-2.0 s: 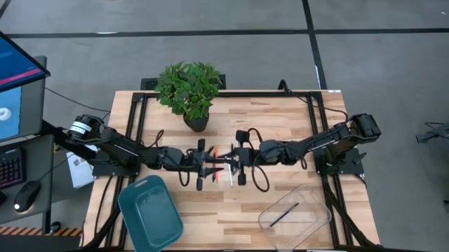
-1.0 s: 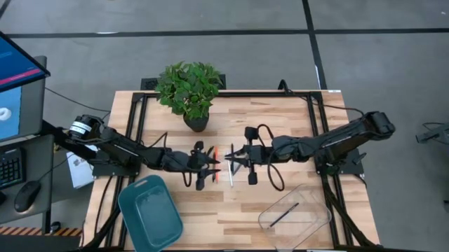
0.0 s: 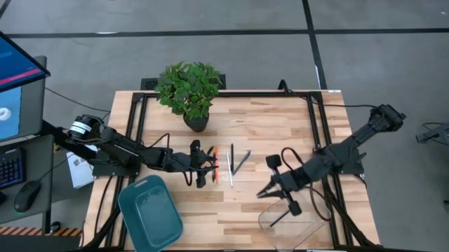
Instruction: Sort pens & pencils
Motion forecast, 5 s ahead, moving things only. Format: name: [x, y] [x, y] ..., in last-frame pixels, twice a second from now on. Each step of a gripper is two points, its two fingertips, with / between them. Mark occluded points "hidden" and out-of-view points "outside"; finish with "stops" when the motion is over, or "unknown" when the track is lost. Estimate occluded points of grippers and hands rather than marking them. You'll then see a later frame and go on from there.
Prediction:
green pencil: [261, 195] [283, 216] [285, 211] [290, 214] [301, 227] stops
robot's left gripper: [217, 160]/[218, 167] [217, 159]/[218, 166] [216, 158]/[218, 164] [216, 158]/[218, 164] [216, 158]/[218, 164] [216, 158]/[218, 164] [212, 168]/[212, 174] [204, 162]/[206, 167] [203, 155]/[206, 160] [202, 152]/[205, 156] [201, 152]/[205, 156]
robot's right gripper: [258, 198]/[257, 196] [282, 224]/[281, 222] [288, 217]/[287, 215] [291, 214]/[290, 213] [280, 199]/[279, 196] [259, 159]/[259, 157] [249, 167]/[248, 164] [247, 153]/[246, 151] stops

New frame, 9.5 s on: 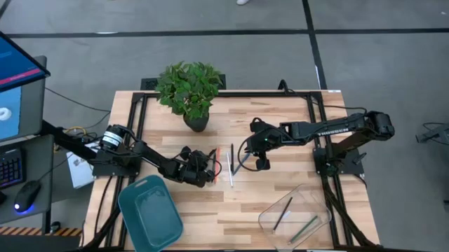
thick black pen: [206, 160] [206, 159] [205, 158] [204, 157] [198, 153] [192, 150] [179, 171] [161, 195] [151, 210] [154, 212] [157, 213]
robot's left gripper: [205, 157]/[205, 158] [205, 157]/[205, 157] [206, 155]/[207, 156] [207, 154]/[208, 154] [211, 147]/[212, 147] [197, 146]/[198, 146] [181, 169]/[181, 170] [163, 200]/[163, 202] [152, 211]/[152, 212] stops

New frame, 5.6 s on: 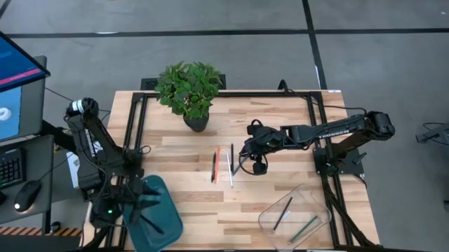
robot's left gripper: [162, 194]/[161, 201] [179, 160]/[183, 165] [200, 158]/[205, 163] [210, 158]/[215, 161] [211, 159]/[216, 163] [215, 162]/[219, 165] [210, 161]/[214, 164] [207, 161]/[212, 163] [204, 162]/[209, 165] [205, 165]/[209, 167] [205, 166]/[209, 169]

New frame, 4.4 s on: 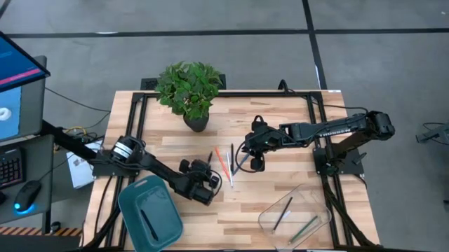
slim black pen: [207, 165] [207, 165] [207, 165] [207, 165] [208, 165] [209, 167] [205, 165] [200, 160] [195, 153] [166, 172] [147, 200]
robot's left gripper: [204, 164]/[209, 167] [205, 167]/[210, 169] [205, 164]/[209, 166] [206, 164]/[211, 166] [207, 165]/[210, 166] [206, 166]/[207, 166] [204, 166]/[205, 167] [203, 155]/[204, 155] [199, 146]/[200, 147] [166, 170]/[167, 171] [151, 198]/[151, 200]

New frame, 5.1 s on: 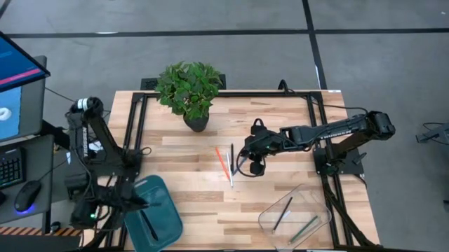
slim black pen: [144, 206] [144, 212] [144, 216] [150, 212] [166, 215] stops
robot's left gripper: [148, 204]/[148, 206] [145, 211]/[144, 212] [145, 217]/[145, 218] [152, 208]/[151, 211] [155, 203]/[154, 207] [179, 167]/[180, 170] [189, 168]/[190, 171] [191, 168]/[192, 171] stops
robot's right gripper: [241, 155]/[241, 153] [239, 155]/[239, 152] [239, 155]/[239, 152] [239, 155]/[239, 152] [240, 155]/[240, 153] [244, 154]/[244, 151] [244, 162]/[244, 160] [245, 164]/[244, 162] [249, 167]/[247, 165] [250, 155]/[248, 152] [242, 157]/[241, 155]

